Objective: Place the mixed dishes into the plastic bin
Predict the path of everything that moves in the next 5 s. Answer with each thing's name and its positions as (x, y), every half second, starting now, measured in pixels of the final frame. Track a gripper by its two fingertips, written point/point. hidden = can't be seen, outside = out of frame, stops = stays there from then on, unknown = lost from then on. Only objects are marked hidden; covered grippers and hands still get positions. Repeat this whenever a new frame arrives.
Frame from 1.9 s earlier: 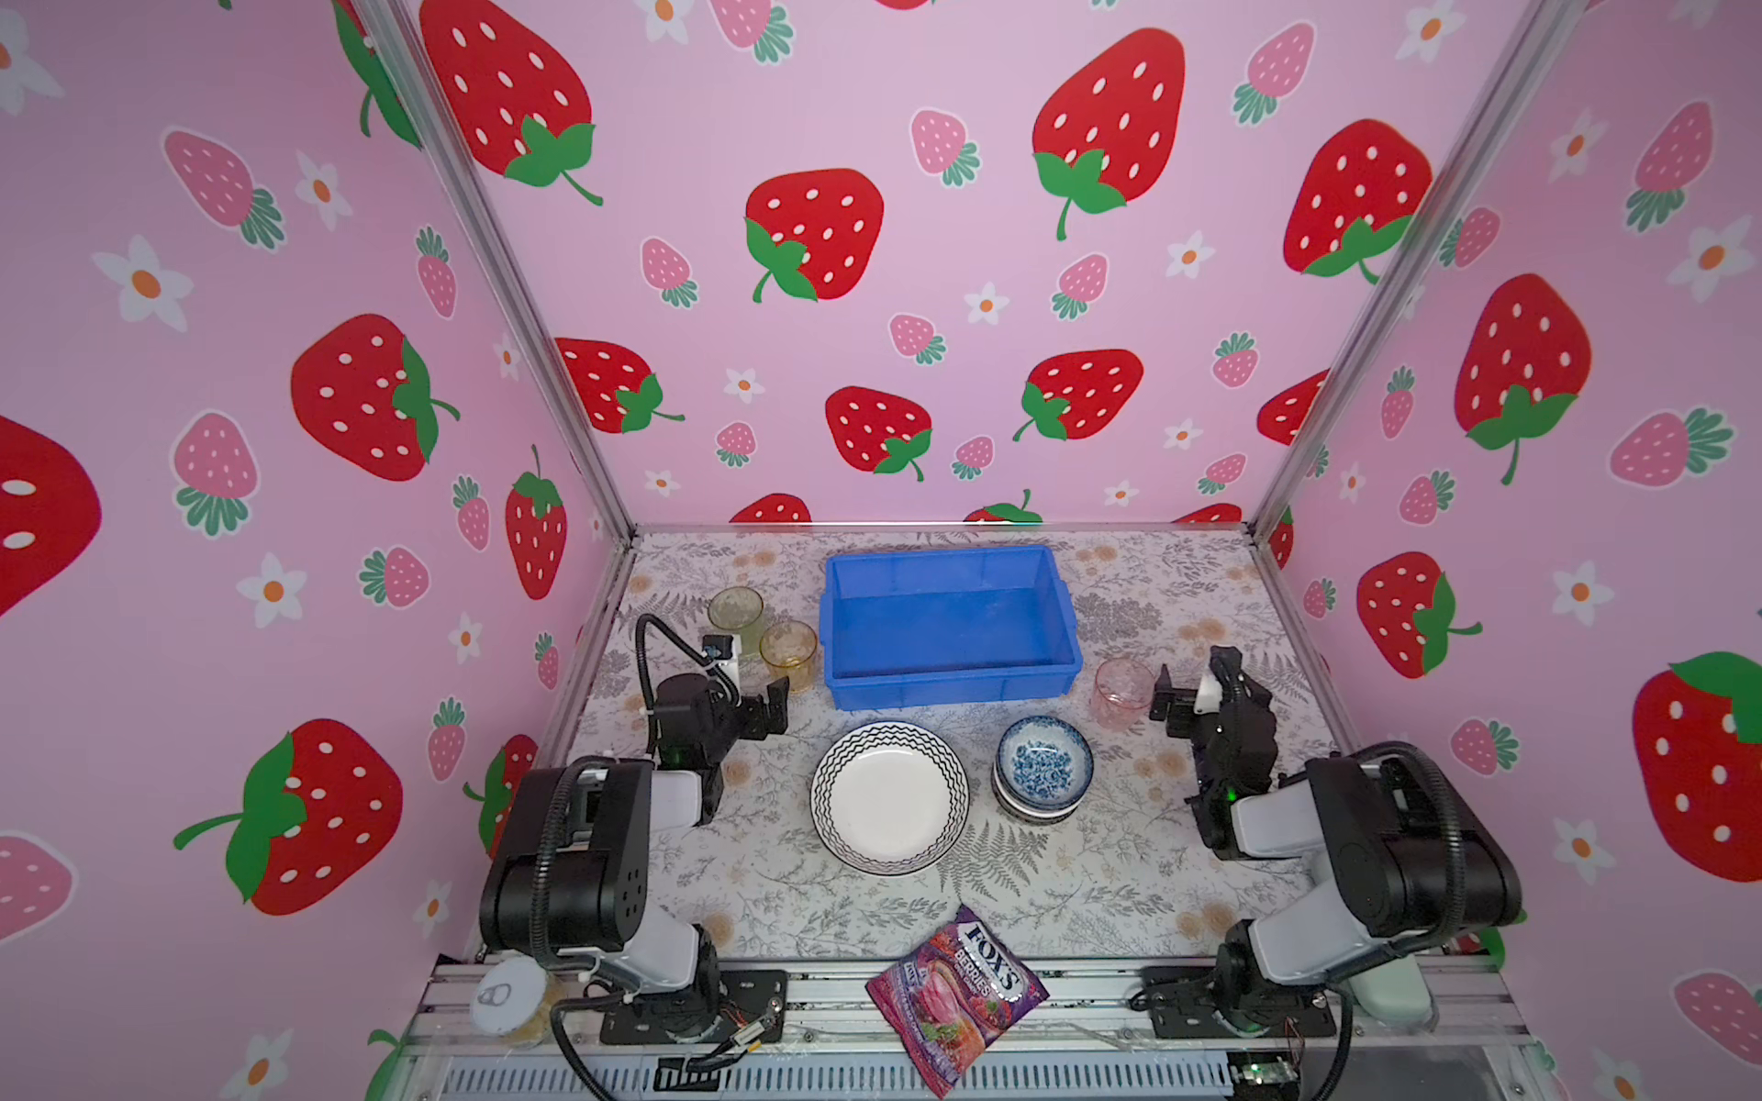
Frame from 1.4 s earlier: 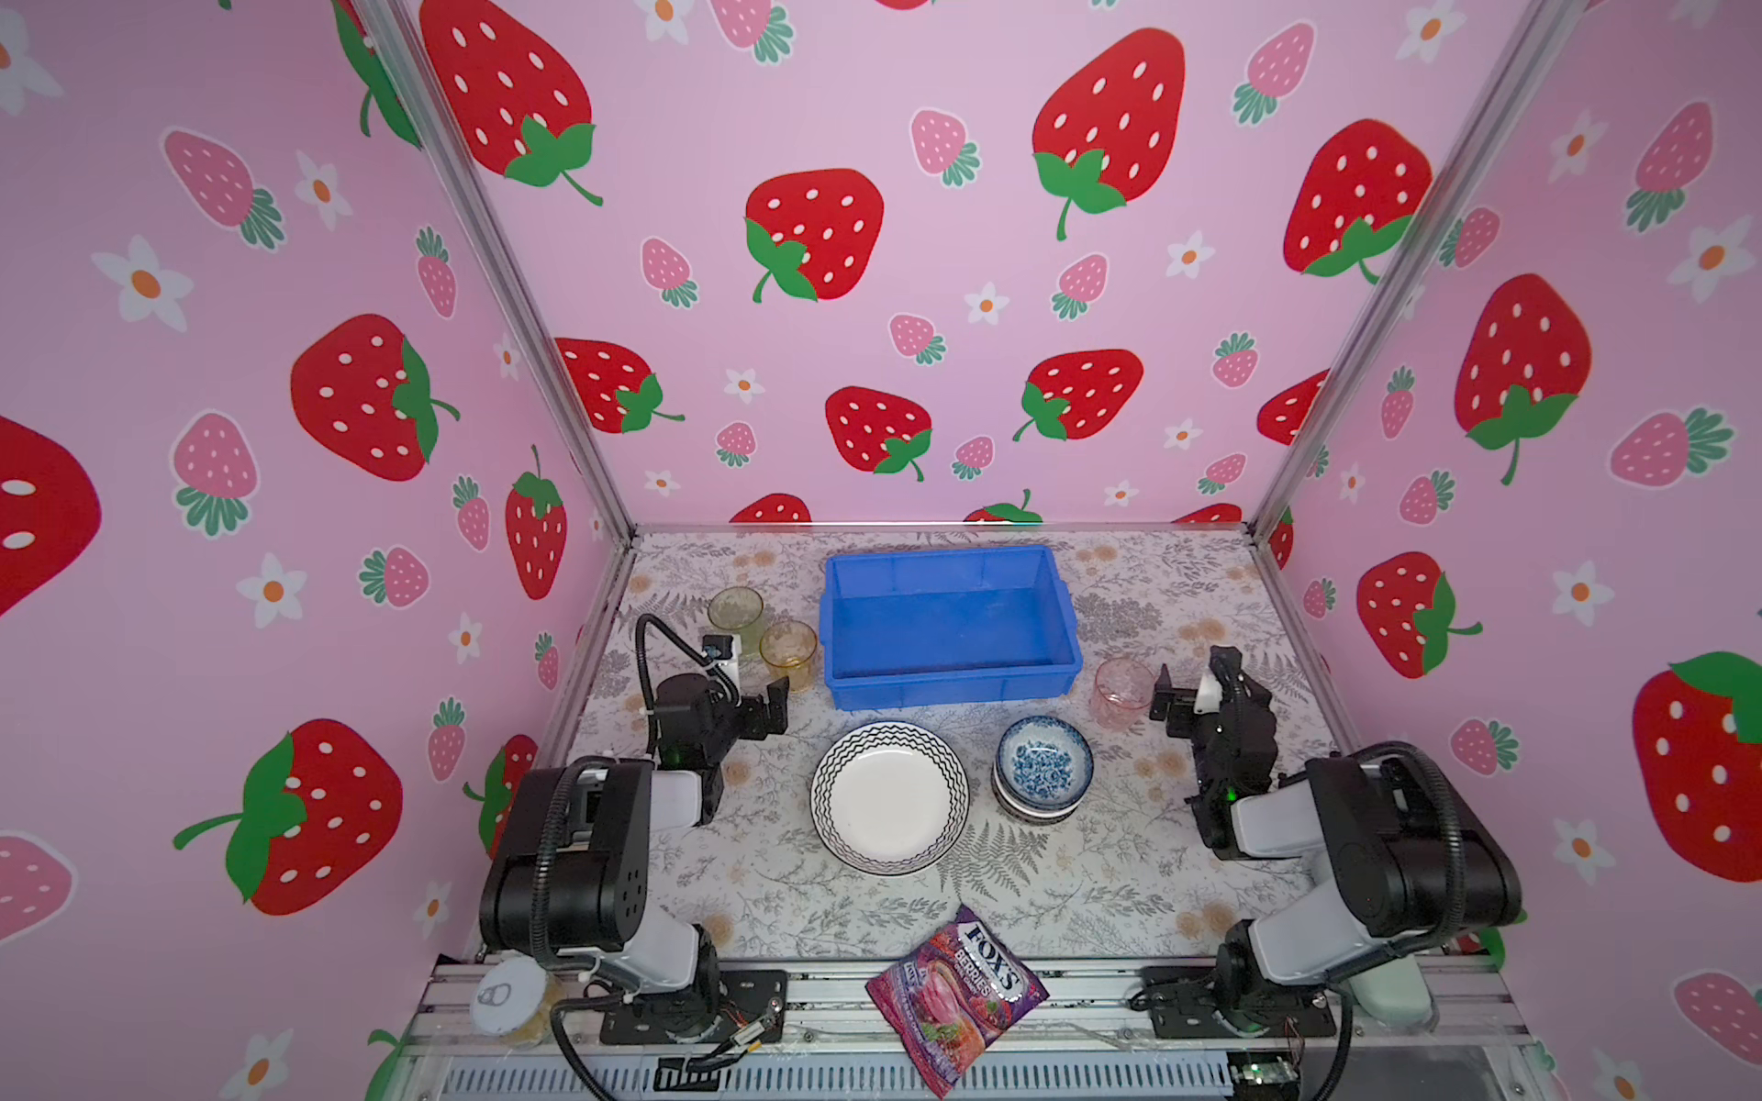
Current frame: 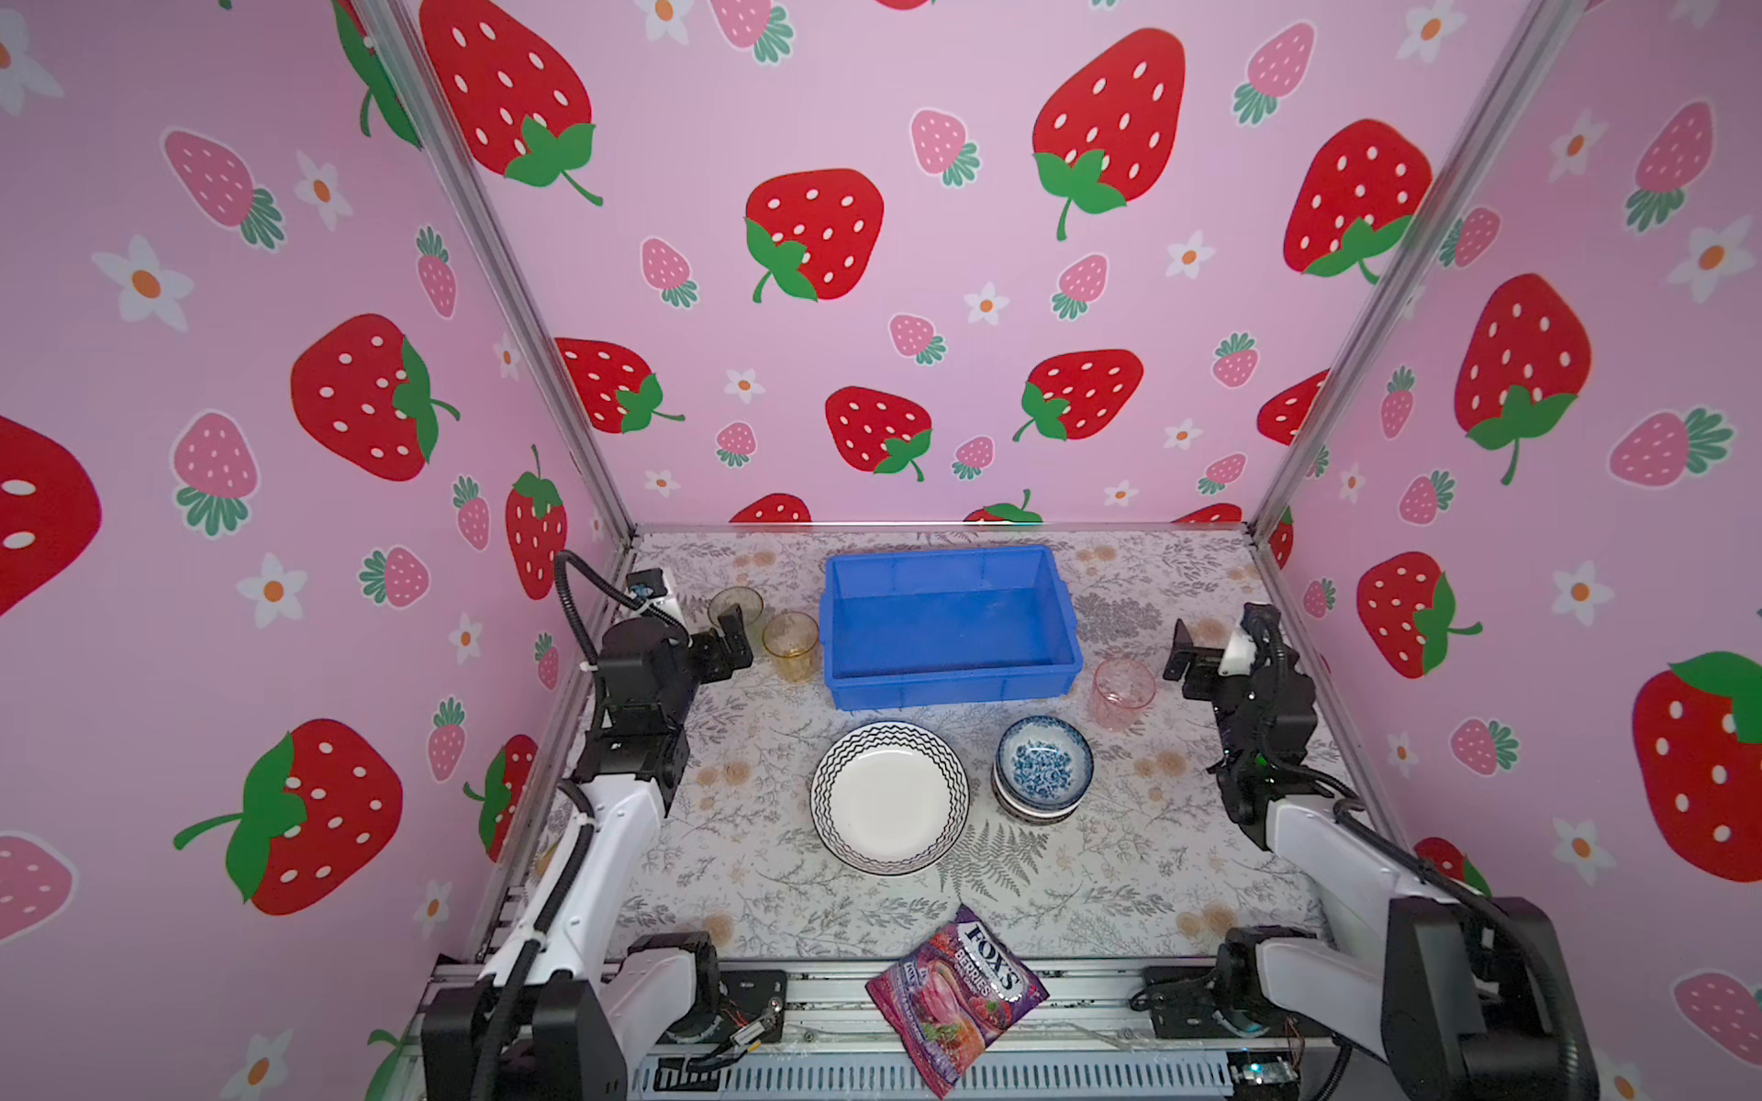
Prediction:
robot's left gripper: (666, 624)/(734, 610) (664, 673)/(725, 641) (692, 701)/(751, 668) (716, 725)/(774, 696) (717, 734)/(775, 704) stops
robot's right gripper: (1183, 620)/(1254, 629) (1167, 604)/(1234, 616) (1117, 651)/(1182, 655) (1106, 674)/(1169, 679) (1135, 657)/(1182, 667) (1137, 672)/(1165, 677) (1137, 678)/(1154, 681) (1141, 677)/(1150, 678) (1143, 673)/(1148, 674) (1138, 678)/(1146, 679) (1152, 666)/(1154, 666)

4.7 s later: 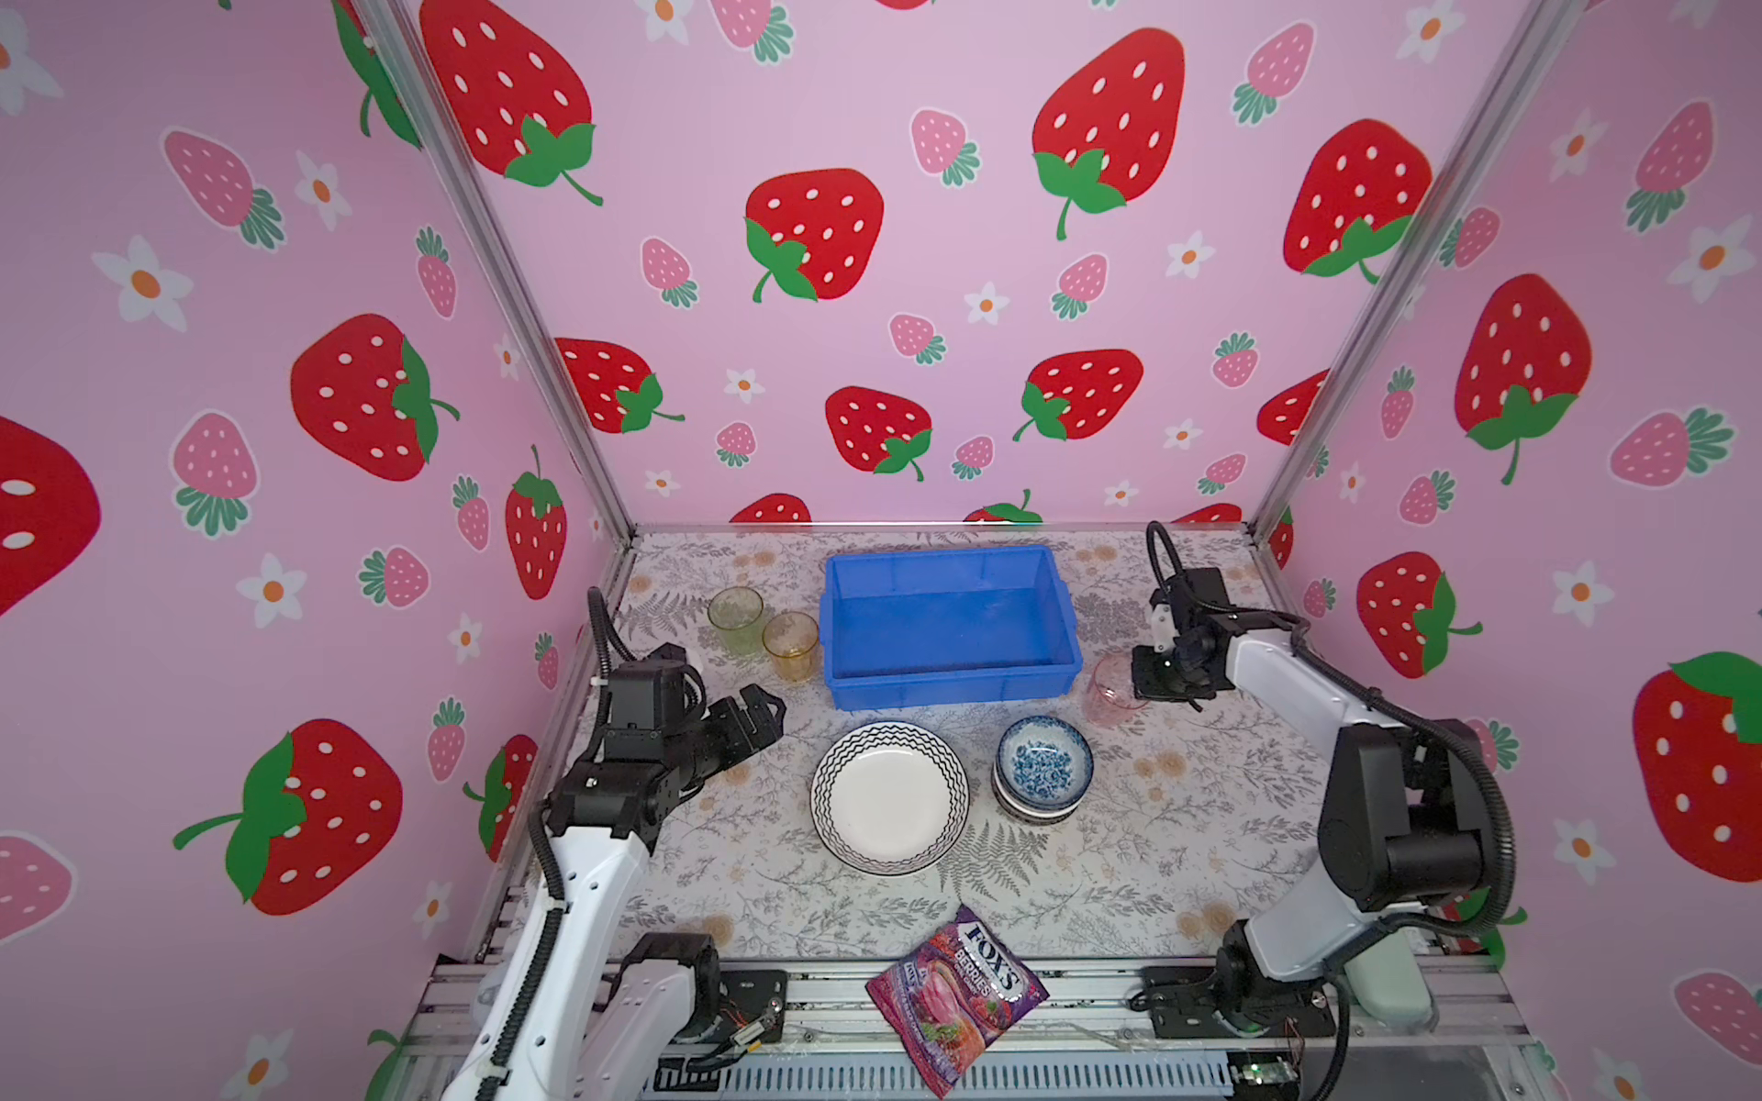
pink translucent cup: (1112, 685) (1134, 647) (1094, 616) (1054, 586) (1021, 563) (1019, 570) (1017, 578) stops
robot's right gripper: (1141, 680)/(1144, 680) (1160, 648)/(1163, 648) (1116, 566)/(1118, 566) (1054, 556)/(1057, 557) (1046, 558)/(1049, 559) (1045, 562)/(1050, 563) (1042, 566)/(1046, 567) (1035, 568)/(1044, 570) (1026, 563)/(1048, 568) (1025, 545)/(1085, 556) (1075, 658)/(1138, 666)

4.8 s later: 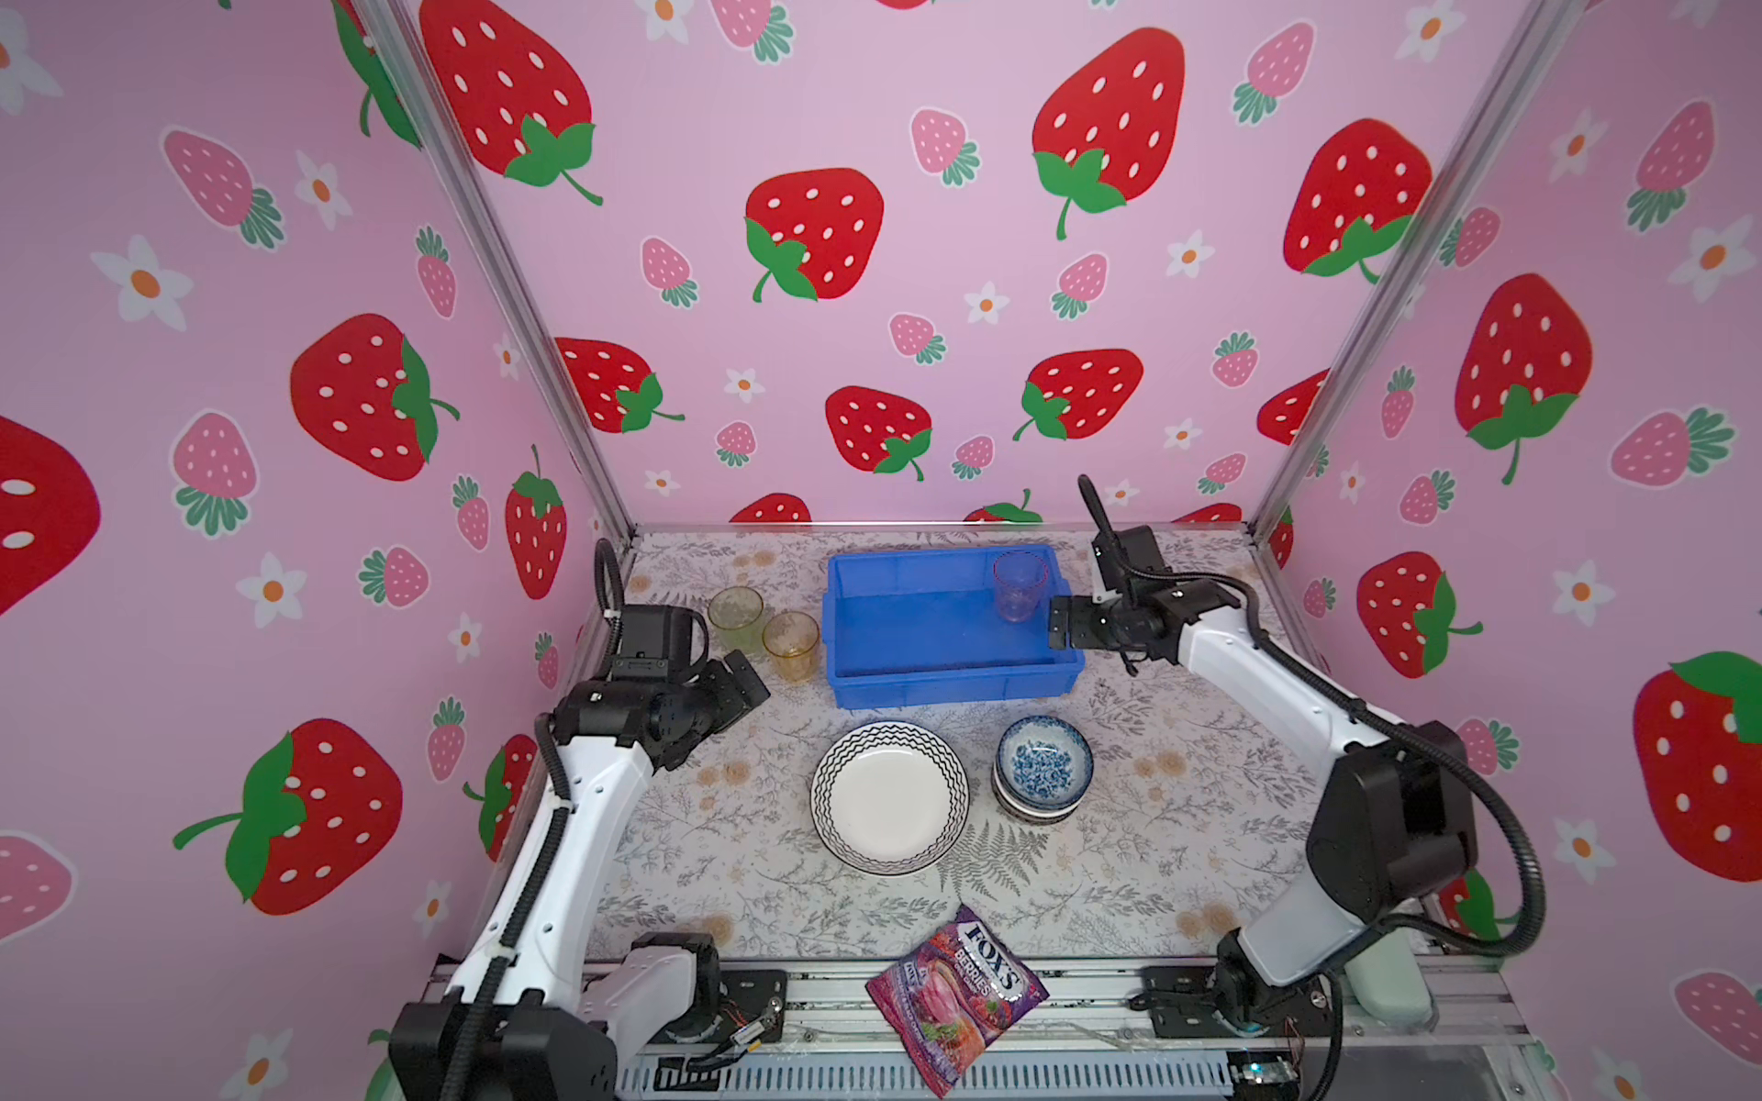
amber translucent cup: (790, 647) (790, 647) (790, 647) (790, 647) (793, 647) (793, 647) (796, 650) (787, 644) (849, 613) (911, 582) (972, 570)
robot's left gripper: (704, 727)/(760, 682) (730, 691)/(779, 650) (739, 668)/(778, 637) (746, 661)/(778, 637) (754, 654)/(776, 638) (765, 649)/(778, 639) (770, 653)/(776, 649) (765, 652)/(768, 650) (779, 632)/(782, 630) (862, 580)/(865, 579) (945, 569)/(948, 569)
robot's right gripper: (1051, 618)/(1113, 625) (1105, 672)/(1168, 683) (1112, 683)/(1173, 694) (1112, 683)/(1166, 692) stops

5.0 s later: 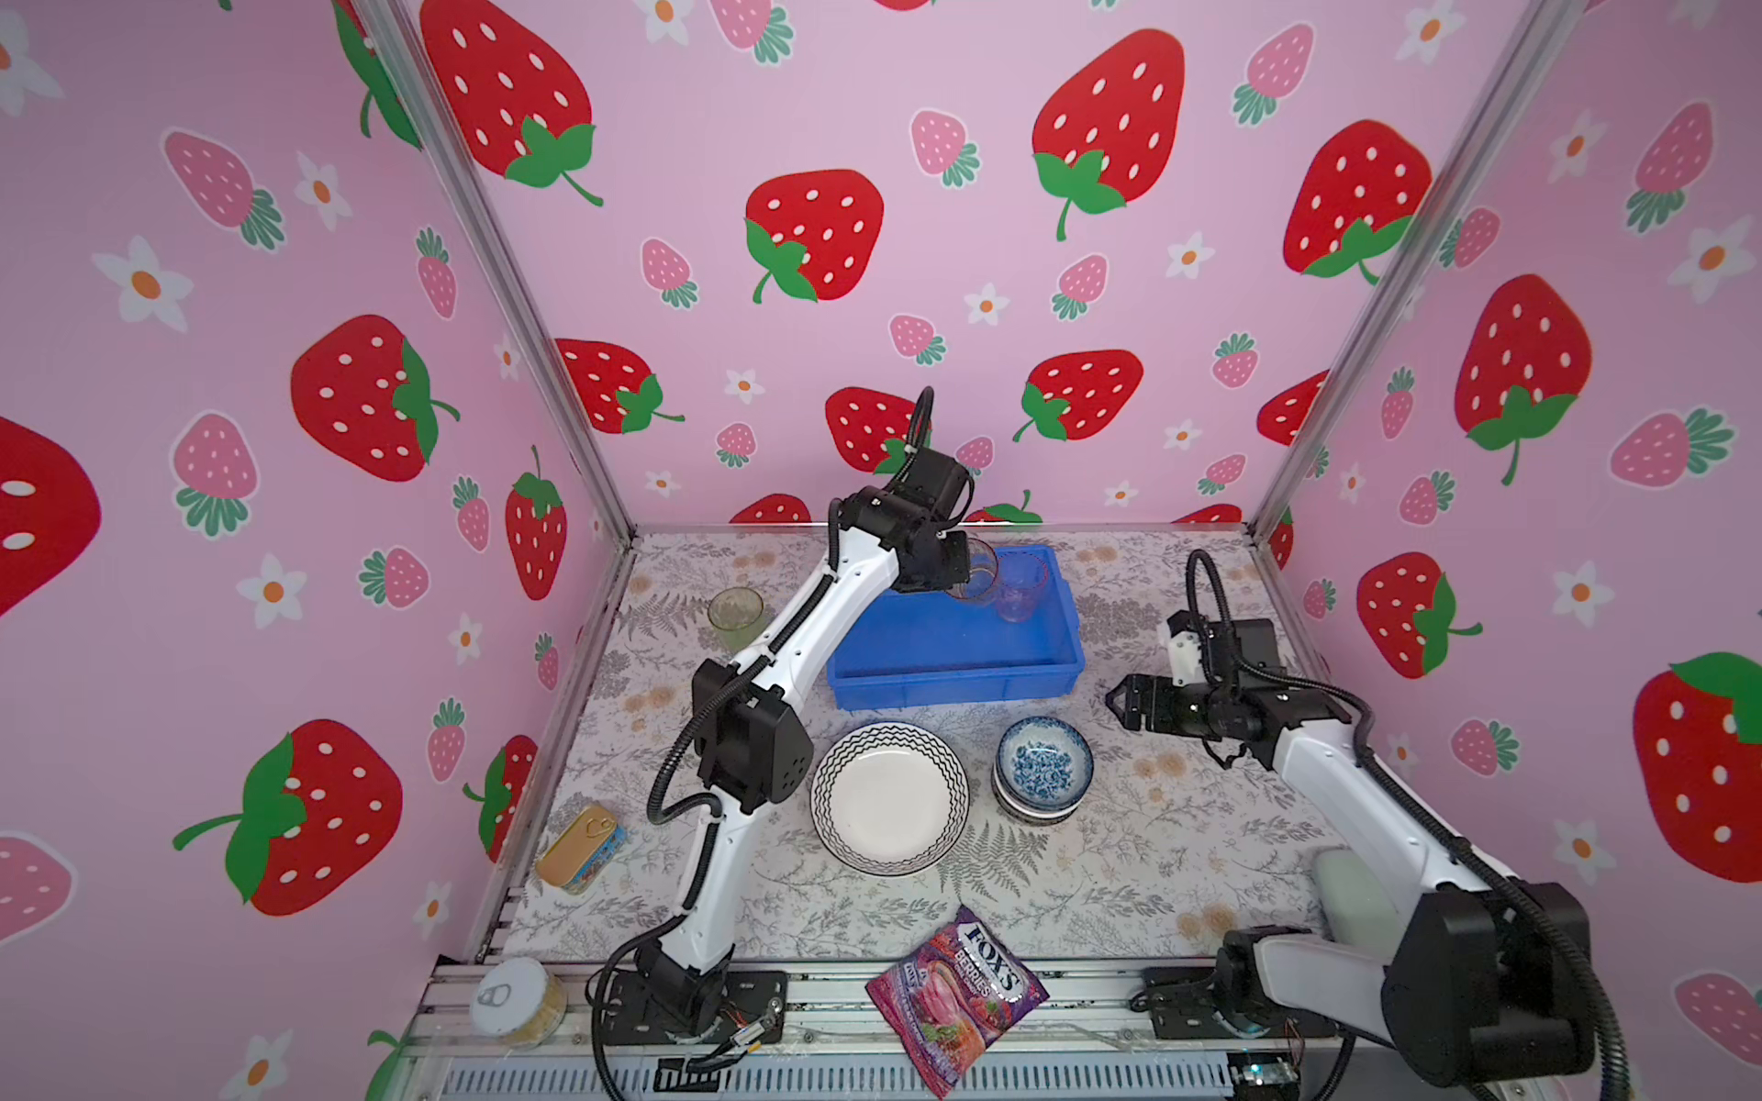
amber translucent cup: (972, 570) (983, 562) (966, 592) (964, 597) (961, 603) (963, 603) (964, 602) (967, 601) (969, 600) (1001, 573) (1031, 543)
robot's left gripper: (945, 569)/(948, 569) (959, 558)/(962, 557) (939, 594)/(942, 593) (936, 597)/(939, 596) (935, 602)/(938, 602) (935, 603)/(939, 602) (940, 606)/(944, 605) (942, 611)/(950, 609) (914, 603)/(950, 593) (845, 602)/(910, 578) (766, 655)/(829, 624)
robot's right gripper: (1108, 693)/(1157, 701) (1111, 679)/(1157, 687) (1068, 593)/(1101, 593) (991, 589)/(1026, 586) (976, 590)/(1012, 587) (973, 588)/(1002, 586) (980, 586)/(988, 586) (987, 595)/(992, 595) (995, 592)/(998, 591) (1034, 580)/(1036, 580) (1053, 534)/(1056, 534)

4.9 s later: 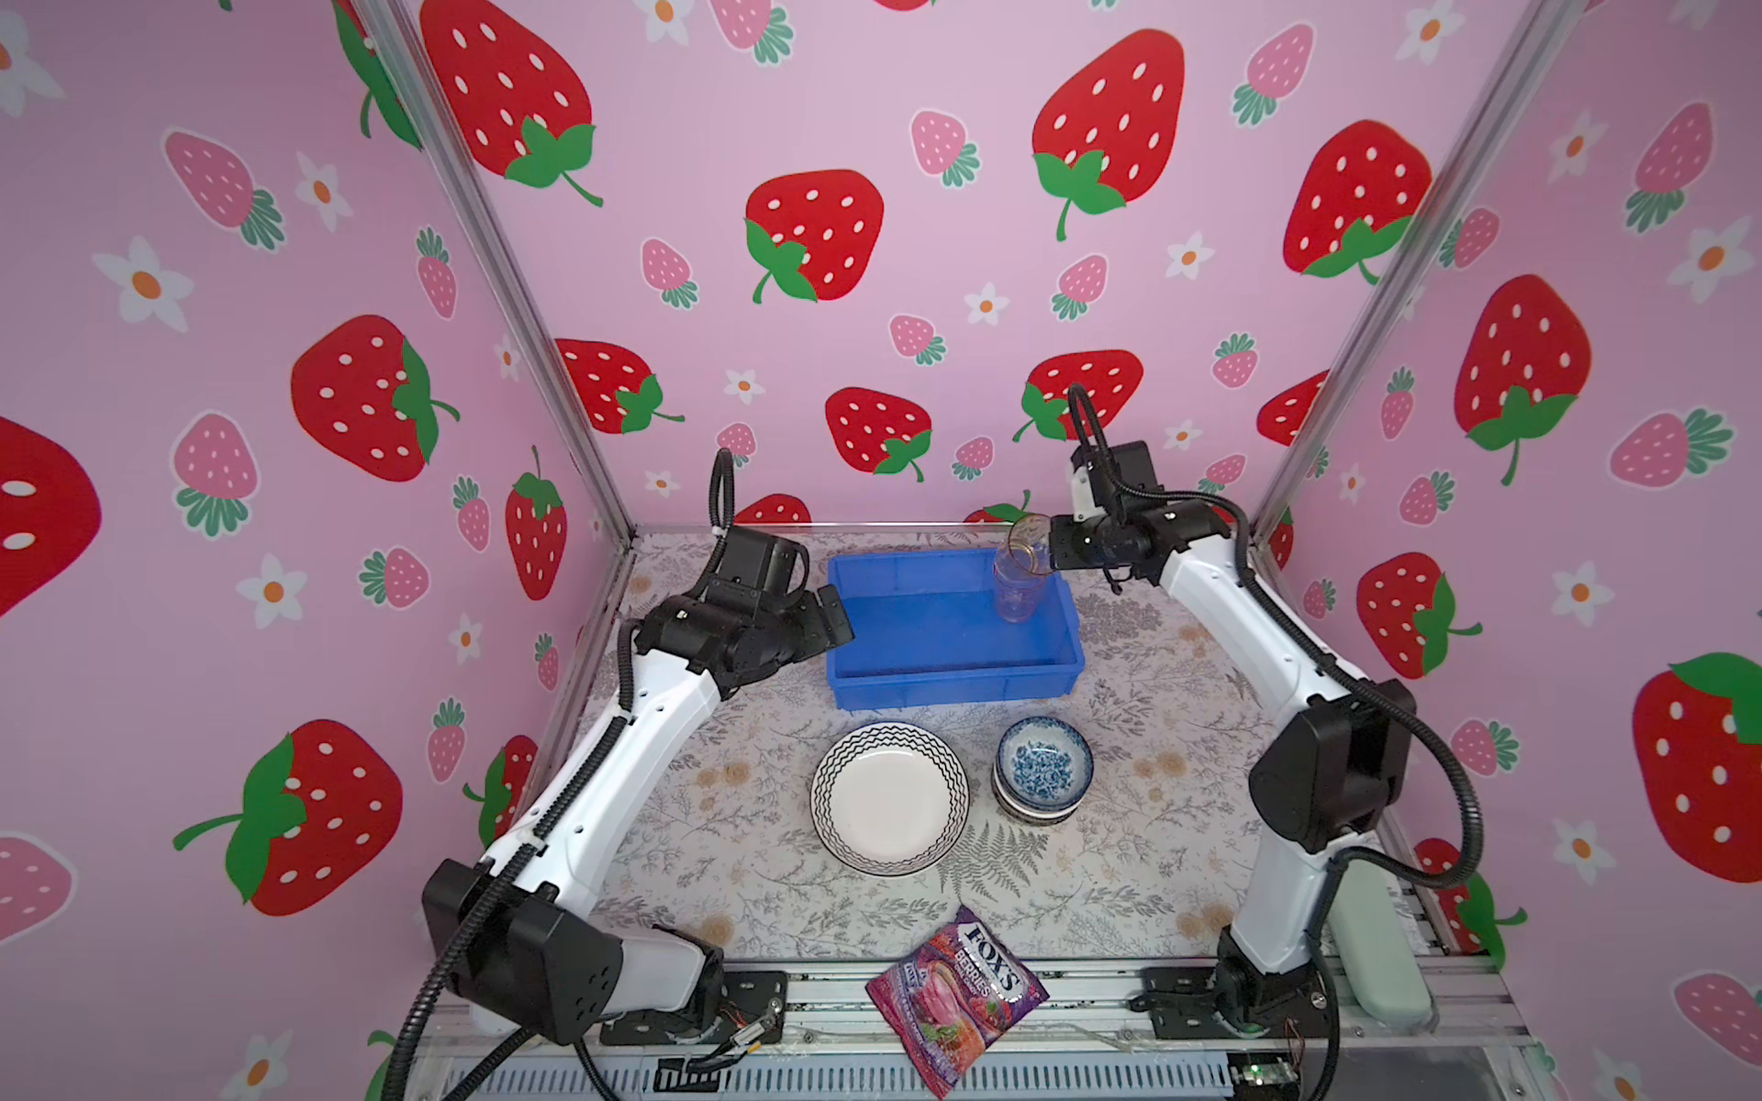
robot's left gripper: (782, 645)/(845, 616) (734, 674)/(798, 643) (716, 682)/(782, 651) (719, 688)/(784, 658) (722, 693)/(786, 662) (723, 692)/(787, 661) (724, 691)/(788, 661) (727, 693)/(790, 662) (730, 695)/(792, 664) (733, 696)/(795, 664) (710, 670)/(770, 633)
robot's right gripper: (1055, 540)/(1057, 540) (1050, 527)/(1052, 527) (1053, 524)/(1055, 524) (1051, 530)/(1053, 530) (1051, 546)/(1052, 547) (1051, 546)/(1053, 546) (1057, 547)/(1059, 547) (1054, 540)/(1056, 540) (1051, 552)/(1053, 552) (1042, 553)/(1061, 554) (1056, 524)/(1117, 528)

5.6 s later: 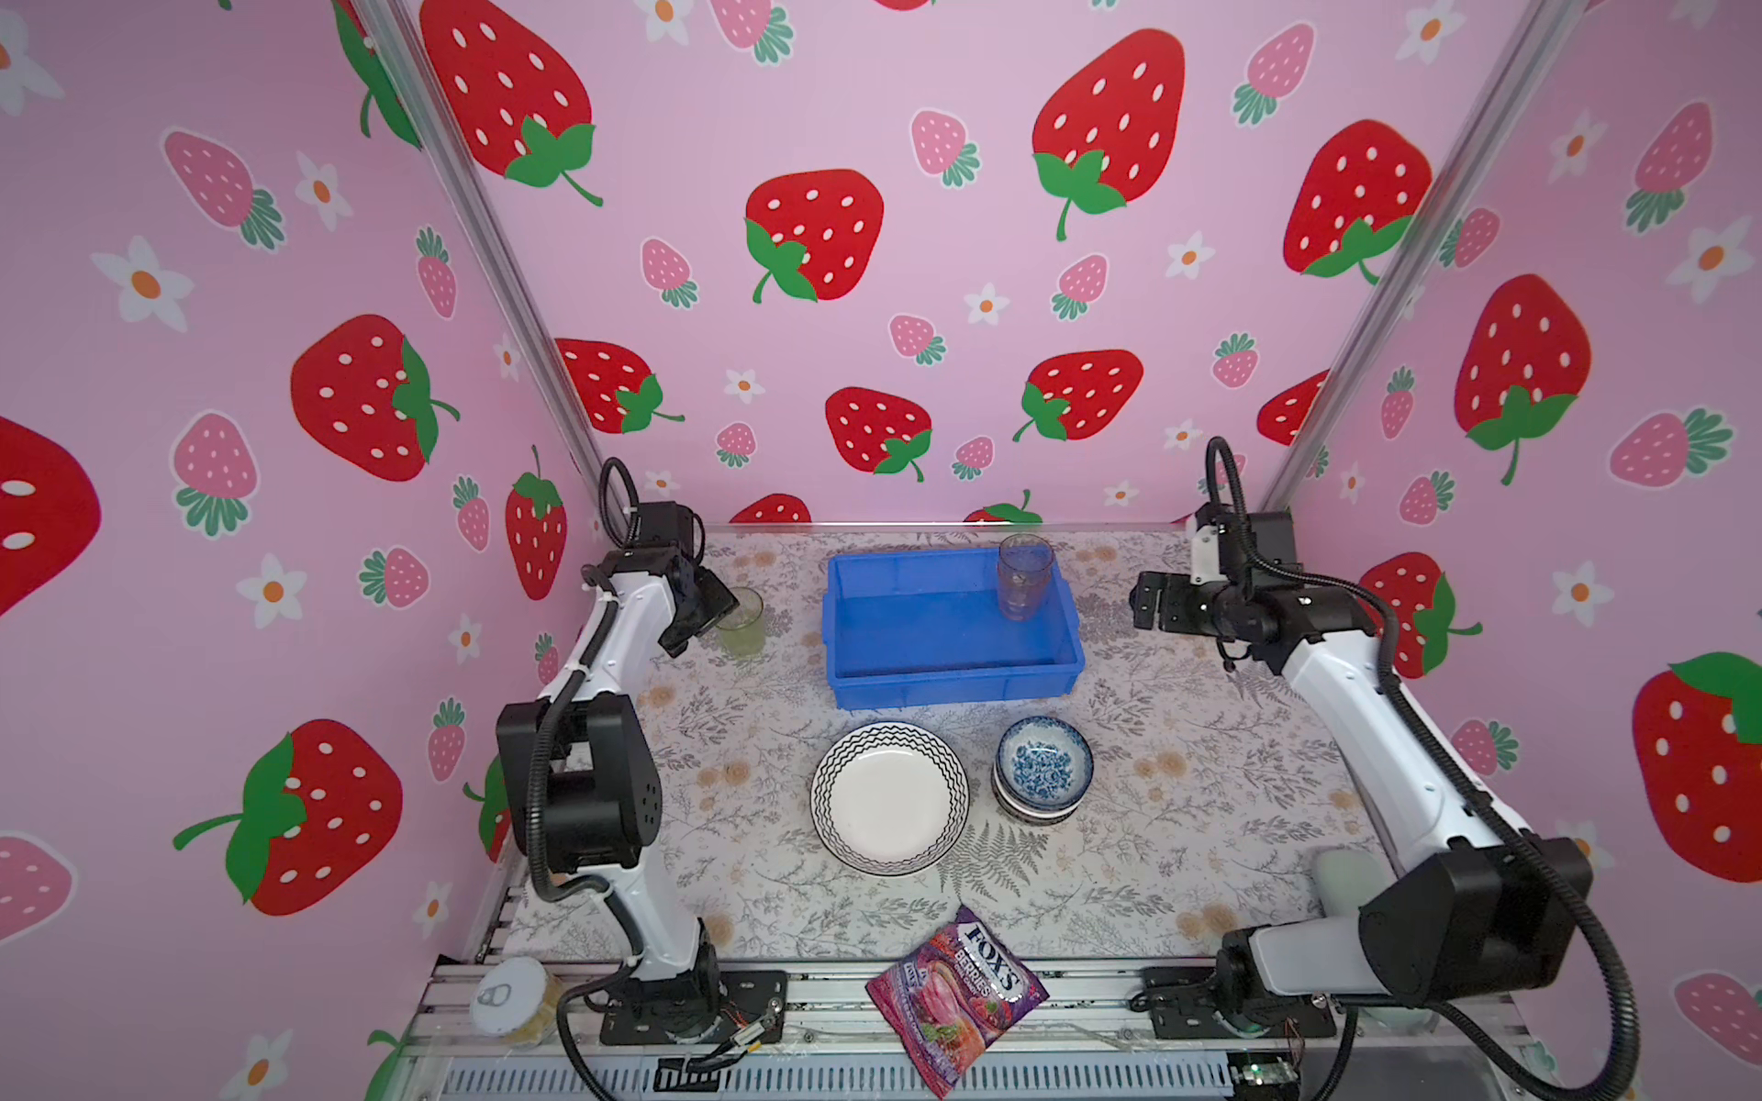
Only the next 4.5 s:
green translucent cup: (738, 619) (738, 619) (738, 619) (744, 619) (774, 608) (845, 622) (873, 641) (886, 638) stops
robot's left gripper: (687, 632)/(720, 603) (698, 625)/(722, 603) (710, 624)/(722, 613) (714, 624)/(716, 623) (744, 614)/(745, 613) (813, 623)/(815, 622) (845, 639)/(847, 638) (858, 628)/(860, 628) stops
robot's right gripper: (1131, 592)/(1197, 602) (1147, 609)/(1214, 621) (1150, 619)/(1216, 632) (1147, 622)/(1212, 634) (1048, 612)/(1109, 604) (923, 609)/(978, 591) (895, 602)/(944, 586) (889, 614)/(929, 601) (895, 619)/(920, 612) (903, 610)/(913, 607)

